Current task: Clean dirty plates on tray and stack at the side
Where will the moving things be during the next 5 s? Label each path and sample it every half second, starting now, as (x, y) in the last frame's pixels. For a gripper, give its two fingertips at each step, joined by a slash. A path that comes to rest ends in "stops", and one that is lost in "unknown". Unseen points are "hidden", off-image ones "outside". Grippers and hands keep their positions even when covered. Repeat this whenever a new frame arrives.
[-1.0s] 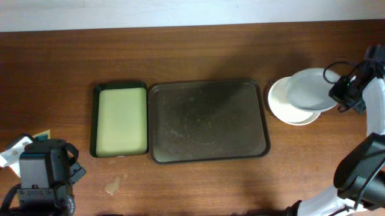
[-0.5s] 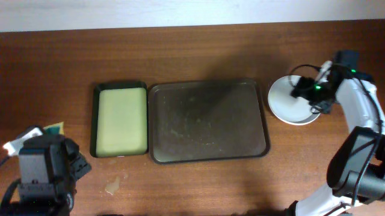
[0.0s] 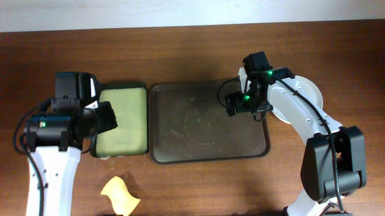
yellow and green sponge: (120, 196) (122, 197) (131, 181) (142, 171) (149, 173) (138, 172) (126, 119) stops
robot's left gripper: (103, 118)/(107, 117) (107, 188)/(131, 166) (128, 185)/(129, 183) (116, 135)/(116, 135) (131, 176)/(149, 165) (138, 177)/(138, 177) (113, 120)/(129, 118) (106, 120)/(134, 115) stops
robot's right gripper: (228, 111)/(253, 108) (229, 112)/(254, 109) (229, 112)/(254, 109) (229, 112)/(254, 109) (229, 112)/(254, 108) (229, 112)/(254, 109) (229, 112)/(254, 109) (229, 112)/(254, 109) (239, 94)/(269, 89) (284, 122)/(321, 119) (270, 131)/(302, 128)

